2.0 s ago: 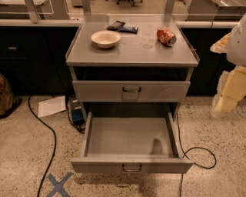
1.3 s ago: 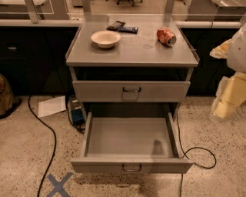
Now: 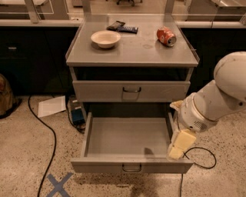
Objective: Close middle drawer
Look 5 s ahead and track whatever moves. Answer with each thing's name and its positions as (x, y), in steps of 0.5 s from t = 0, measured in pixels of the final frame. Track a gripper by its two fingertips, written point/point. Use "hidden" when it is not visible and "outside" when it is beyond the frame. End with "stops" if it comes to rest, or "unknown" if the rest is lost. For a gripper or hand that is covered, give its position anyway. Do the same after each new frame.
grey drawer with metal handle: (131, 140) (131, 140) (131, 140) (131, 140) (131, 140) (131, 140) (131, 140) (131, 140) (131, 139) (131, 137) (131, 134)
robot gripper: (170, 105)/(169, 159) (165, 121)/(161, 173) (159, 136)/(153, 187) (155, 149)/(147, 195) (152, 157)/(145, 195) (150, 164)/(142, 195) (148, 167)/(141, 195) (146, 168)/(138, 195) (144, 166)/(135, 195) (143, 163)/(133, 195) (143, 160)/(133, 195)

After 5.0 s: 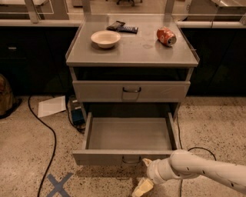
grey drawer with metal handle: (131, 134) (130, 129) (130, 123) (130, 123) (130, 123) (130, 120) (130, 117) (130, 116) (130, 114) stops
robot gripper: (143, 160)/(133, 195) (144, 149)/(134, 183) (148, 138)/(132, 170) (146, 139)/(131, 171) (141, 141)/(128, 172) (141, 137)/(126, 167) (142, 132)/(125, 160) (143, 130)/(126, 157) (148, 125)/(127, 149) (150, 122)/(128, 146) (148, 126)/(126, 149)

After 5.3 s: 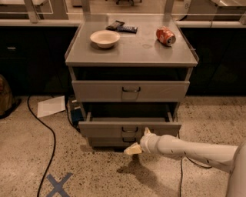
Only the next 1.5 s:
robot gripper: (146, 128)/(125, 152) (146, 129)/(124, 152) (146, 127)/(125, 150) (148, 124)/(127, 146)

